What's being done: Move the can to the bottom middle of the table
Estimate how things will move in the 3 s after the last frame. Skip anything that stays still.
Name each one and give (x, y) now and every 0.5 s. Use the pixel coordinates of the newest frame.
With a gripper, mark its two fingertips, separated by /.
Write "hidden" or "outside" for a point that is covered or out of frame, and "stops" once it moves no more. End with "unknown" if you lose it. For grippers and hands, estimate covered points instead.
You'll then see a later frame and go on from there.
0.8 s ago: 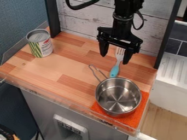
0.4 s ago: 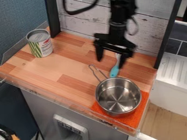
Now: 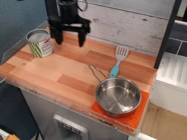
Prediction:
green bean can: (40, 44) (40, 44) (40, 44) (40, 44) (49, 53) (62, 66) (70, 75)
black robot gripper: (59, 44)/(81, 46) (42, 27)/(61, 27) (32, 26)/(51, 26) (30, 31)/(49, 31) (39, 48)/(60, 47) (52, 54)/(74, 53) (60, 58)/(83, 57)

